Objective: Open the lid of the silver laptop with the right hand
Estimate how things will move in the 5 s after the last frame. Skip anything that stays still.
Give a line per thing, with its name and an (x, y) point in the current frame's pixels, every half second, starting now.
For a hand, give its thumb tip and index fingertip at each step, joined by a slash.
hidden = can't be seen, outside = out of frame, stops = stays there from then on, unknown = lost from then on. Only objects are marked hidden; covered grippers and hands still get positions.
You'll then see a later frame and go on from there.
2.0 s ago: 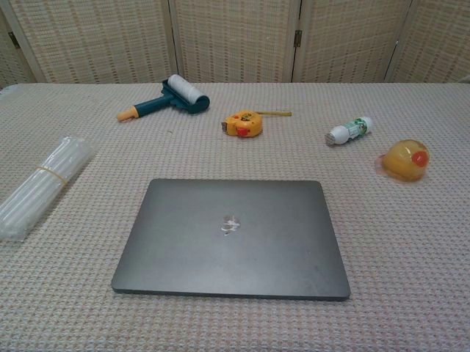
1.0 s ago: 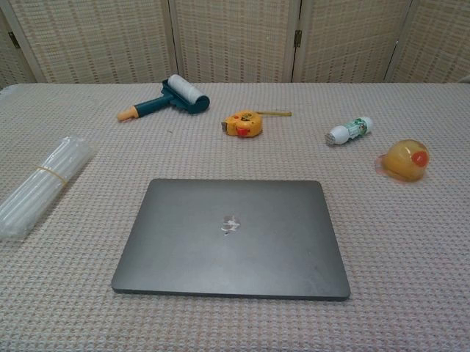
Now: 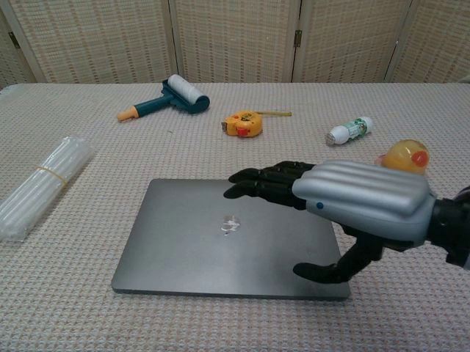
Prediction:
silver laptop: (233, 238) (233, 238) (233, 238) (233, 236) (232, 232) (231, 228) (228, 220) (223, 213) (222, 209) stops
left robot hand: outside outside outside outside outside outside outside outside (8, 302)/(37, 220) (47, 310)/(110, 227) (87, 296)/(142, 238)
right robot hand: (295, 269)/(225, 195) (248, 292)/(180, 228) (229, 301)/(163, 242) (224, 301)/(160, 244) (221, 294)/(160, 240) (216, 287)/(159, 240) (210, 263)/(156, 225) (204, 232)/(155, 205) (202, 223)/(153, 195) (203, 222)/(155, 195) (204, 220)/(156, 193)

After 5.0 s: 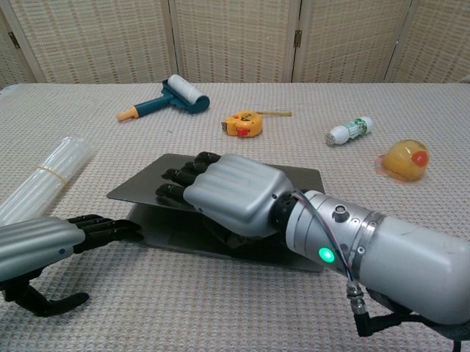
silver laptop: (223, 207) (224, 205) (226, 203) (228, 201) (229, 195) (231, 185) (230, 166) (229, 151) (226, 145) stops
left robot hand: (87, 296)/(142, 238) (104, 295)/(157, 242) (106, 295)/(159, 242) (107, 295)/(159, 242) (108, 295)/(160, 242) (109, 295)/(162, 243) (109, 295)/(162, 244) (110, 295)/(162, 245) (112, 296)/(164, 247) (111, 297)/(164, 248) (100, 274)/(154, 215)
right robot hand: (204, 220)/(156, 193) (208, 221)/(161, 194) (212, 220)/(167, 190) (227, 224)/(181, 184) (244, 192)/(200, 146) (260, 146)/(220, 100) (269, 110)/(235, 66) (279, 83)/(249, 44) (286, 71)/(262, 32) (295, 65)/(278, 26) (317, 47)/(291, 6)

